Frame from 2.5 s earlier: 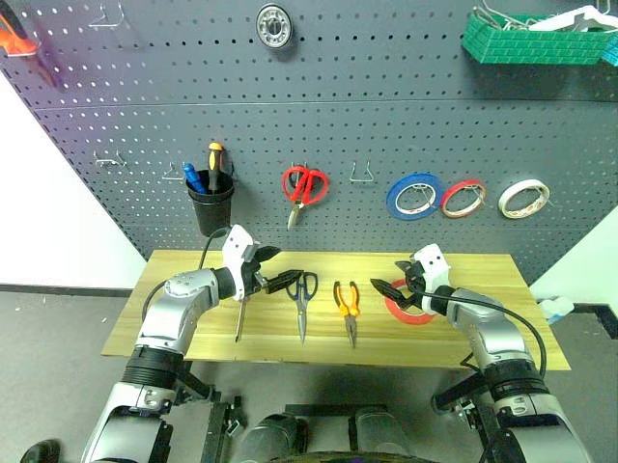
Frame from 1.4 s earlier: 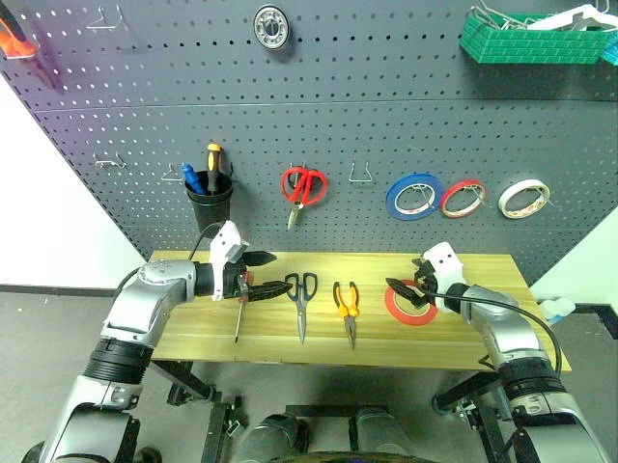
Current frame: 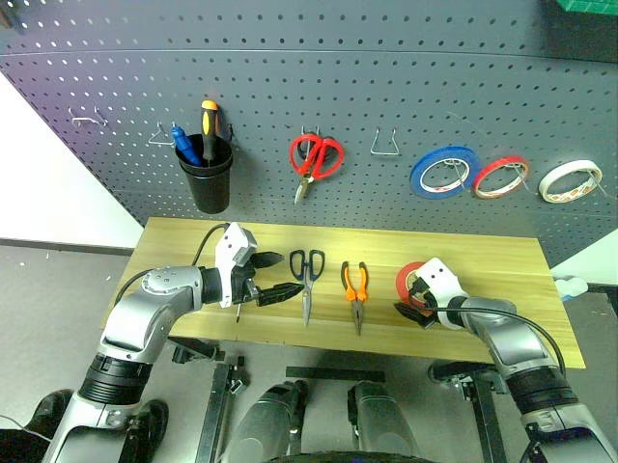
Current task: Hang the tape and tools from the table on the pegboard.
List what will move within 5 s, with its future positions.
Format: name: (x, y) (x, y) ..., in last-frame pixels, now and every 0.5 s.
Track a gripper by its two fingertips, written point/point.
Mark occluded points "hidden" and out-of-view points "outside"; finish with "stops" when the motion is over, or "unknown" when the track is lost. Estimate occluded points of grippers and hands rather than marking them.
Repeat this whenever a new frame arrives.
red tape roll: (421, 287) (423, 287) (423, 287) (418, 287) (416, 291) (412, 293) (413, 293) (413, 293) (423, 288) (437, 279) (471, 269)
left gripper: (285, 257)/(304, 287) (287, 254)/(303, 287) (273, 256)/(287, 295) (273, 257)/(287, 297) (275, 257)/(289, 298) (277, 258)/(291, 298) (273, 266)/(283, 310) (272, 267)/(282, 311) (273, 260)/(284, 303) (274, 249)/(286, 292) (278, 232)/(291, 274)
right gripper: (394, 305)/(412, 287) (400, 309)/(416, 288) (407, 306)/(417, 291) (411, 303)/(416, 295) (398, 306)/(411, 293) (382, 311)/(405, 291) (385, 319)/(404, 297) (395, 317)/(404, 302) (405, 305)/(411, 297) (416, 290)/(424, 285) (444, 276)/(454, 273)

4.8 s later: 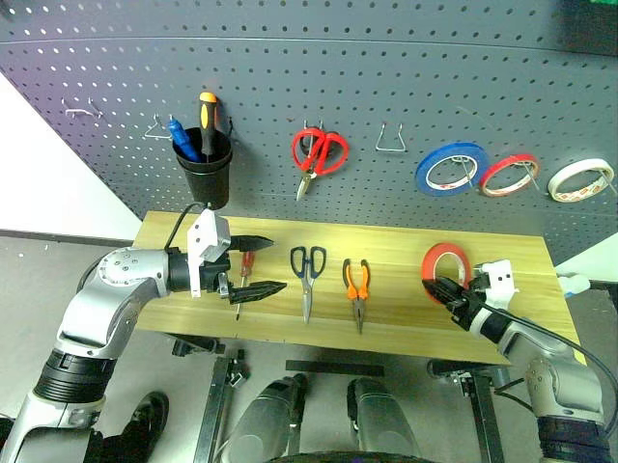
red tape roll: (446, 273) (500, 247) (511, 208) (495, 190) (482, 181) (481, 180) (491, 185) (498, 186) (500, 185) (503, 184) (505, 183)
orange-handled pliers: (357, 293) (349, 293) (345, 292) (345, 293) (345, 293) (344, 293) (350, 294) stops
blue-handled scissors: (308, 278) (300, 281) (296, 283) (297, 283) (296, 283) (296, 283) (301, 283) stops
red-handled screwdriver: (244, 279) (238, 283) (235, 286) (235, 286) (235, 287) (234, 287) (240, 284) (242, 281) stops
left gripper: (275, 242)/(288, 285) (282, 232)/(294, 273) (286, 233)/(297, 274) (287, 238)/(299, 279) (284, 242)/(296, 283) (267, 241)/(282, 279) (237, 247)/(254, 284) (230, 253)/(249, 290) stops
right gripper: (422, 282)/(432, 278) (469, 253)/(479, 250) (476, 216)/(487, 213) (461, 202)/(471, 198) (440, 209)/(457, 202) (407, 241)/(435, 231) (356, 265)/(384, 254) (339, 273)/(365, 266) (338, 280)/(364, 275) (336, 285)/(362, 280) (334, 289)/(359, 284)

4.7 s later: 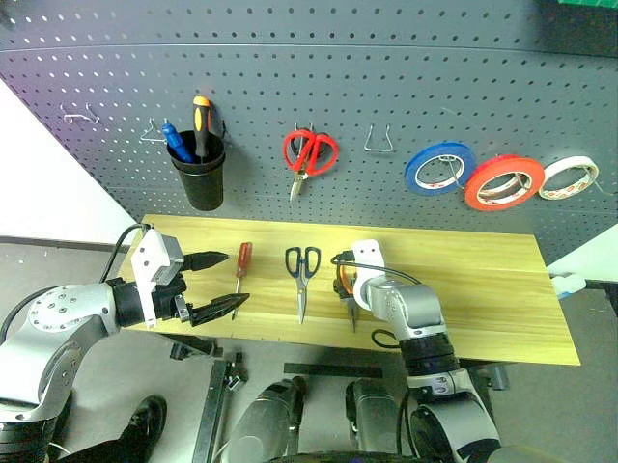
red tape roll: (504, 183) (506, 182) (508, 181) (506, 179) (508, 180) (510, 180) (508, 180) (500, 181) (486, 186) (470, 189) (468, 189)
orange-handled pliers: (351, 293) (351, 292) (351, 292) (351, 291) (353, 287) (354, 287) (367, 269) (379, 222) (379, 154) (375, 108) (372, 100)
blue-handled scissors: (302, 279) (302, 278) (302, 276) (302, 276) (302, 276) (302, 276) (301, 276) (298, 279) (296, 284) (292, 288) (291, 288)
red-handled screwdriver: (240, 278) (240, 277) (239, 275) (238, 275) (238, 275) (238, 275) (237, 276) (235, 280) (234, 287) (231, 292) (230, 293)
left gripper: (230, 256)/(250, 294) (231, 256)/(251, 294) (232, 256)/(252, 294) (232, 257)/(253, 295) (234, 258)/(255, 296) (233, 256)/(255, 294) (237, 245)/(259, 282) (241, 230)/(262, 266) (244, 220)/(267, 255) (245, 216)/(268, 251) (240, 215)/(265, 247)
right gripper: (335, 287)/(361, 282) (334, 290)/(360, 285) (336, 293)/(360, 288) (341, 293)/(357, 289) (348, 291)/(358, 288) (351, 290)/(361, 287) (359, 274)/(373, 270) (367, 231)/(384, 227) (363, 167)/(384, 164) (357, 120)/(379, 119) (354, 108)/(376, 113)

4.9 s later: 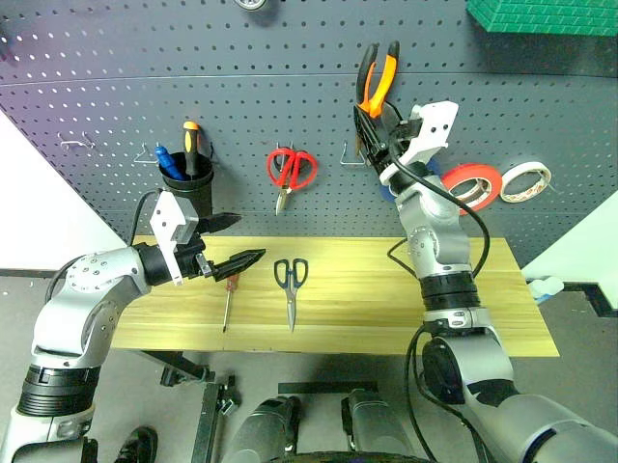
red tape roll: (468, 189) (466, 190) (468, 191) (473, 193) (473, 193) (479, 194) (485, 194) (491, 192) (498, 187) (503, 183) (494, 178)
orange-handled pliers: (373, 98) (371, 106) (364, 115) (359, 146) (360, 150) (367, 148) (374, 146) (378, 140) (383, 133) (385, 126) (377, 124)
blue-handled scissors: (291, 288) (291, 288) (292, 289) (295, 289) (295, 289) (298, 289) (301, 288) (302, 286) (303, 282) (302, 279) (298, 277)
red-handled screwdriver: (230, 293) (230, 293) (232, 293) (235, 292) (235, 292) (237, 290) (239, 289) (240, 286) (240, 282) (238, 279) (234, 280)
left gripper: (242, 217)/(267, 250) (233, 205)/(261, 234) (234, 210)/(261, 239) (234, 211)/(262, 241) (234, 212)/(262, 242) (245, 234)/(272, 254) (256, 257)/(282, 265) (276, 271)/(302, 273) (283, 278)/(309, 281) (289, 285)/(314, 288) (290, 287)/(310, 290)
right gripper: (354, 107)/(377, 112) (353, 113)/(373, 120) (346, 117)/(371, 121) (336, 135)/(376, 127) (338, 130)/(385, 121) (363, 180)/(394, 158) (388, 230)/(403, 196) (400, 256)/(406, 215) (397, 250)/(405, 212) (396, 244)/(405, 208) (396, 242)/(406, 207)

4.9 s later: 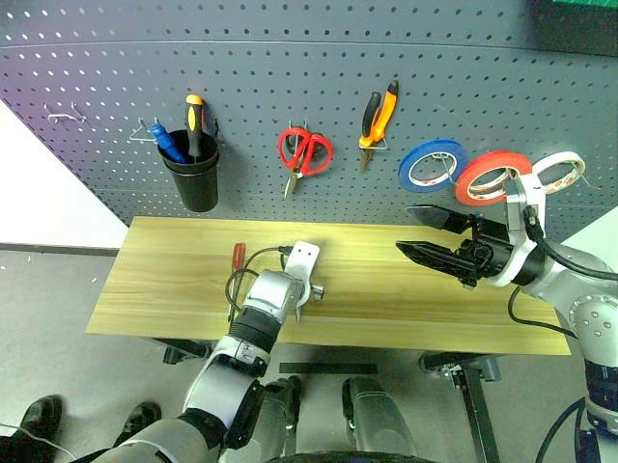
blue-handled scissors: (298, 278) (298, 276) (297, 273) (301, 266) (304, 255) (305, 243) (301, 222) (293, 187) (296, 183) (300, 176) (302, 176)
left gripper: (290, 287)/(313, 290) (292, 286)/(301, 288) (290, 282)/(296, 284) (289, 277)/(295, 280) (292, 266)/(297, 270) (292, 253)/(298, 257) (286, 230)/(293, 234) (278, 196)/(285, 201) (282, 192)/(289, 196) (288, 184)/(295, 189) (277, 182)/(303, 200)
right gripper: (395, 243)/(405, 207) (400, 239)/(410, 204) (402, 239)/(412, 204) (408, 245)/(416, 208) (440, 266)/(442, 224) (473, 282)/(469, 237) (487, 269)/(479, 228) (495, 267)/(487, 226) (500, 266)/(487, 221) stops

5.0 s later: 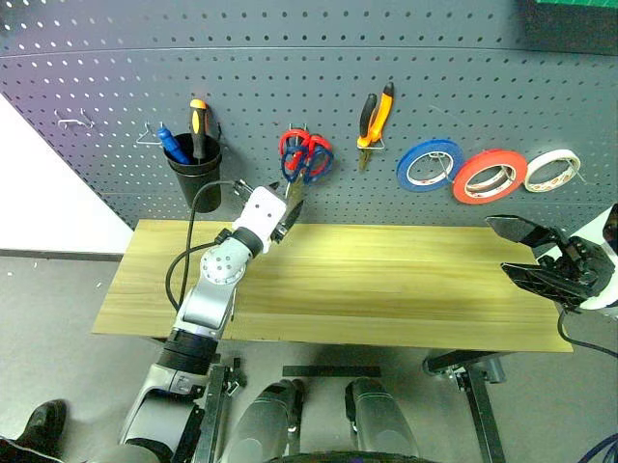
red tape roll: (490, 176) (487, 176) (487, 177) (487, 177) (489, 177) (487, 177) (487, 177) (488, 177) (493, 180) (499, 182) (491, 190)
orange-handled pliers: (373, 126) (370, 127) (370, 128) (371, 128) (372, 128) (371, 127) (371, 127) (372, 127) (377, 128) (381, 129) (377, 141)
red-handled screwdriver: (237, 282) (237, 282) (237, 282) (237, 282) (238, 282) (237, 282) (234, 282) (239, 281) (242, 257) (244, 232) (236, 145)
left gripper: (277, 182)/(303, 200) (263, 205)/(297, 229) (246, 223)/(279, 240) (230, 242)/(262, 251) (217, 258)/(248, 262) (225, 271)/(254, 275) (231, 277)/(239, 279) (237, 276)/(244, 278) (241, 249)/(251, 255) (245, 222)/(257, 231) (236, 131)/(252, 143)
right gripper: (500, 264)/(484, 218) (491, 268)/(476, 220) (471, 279)/(460, 231) (451, 290)/(444, 243) (436, 299)/(432, 253) (441, 305)/(436, 259) (444, 306)/(439, 260) (444, 303)/(440, 258) (453, 288)/(449, 246) (463, 273)/(458, 233) (460, 268)/(456, 228)

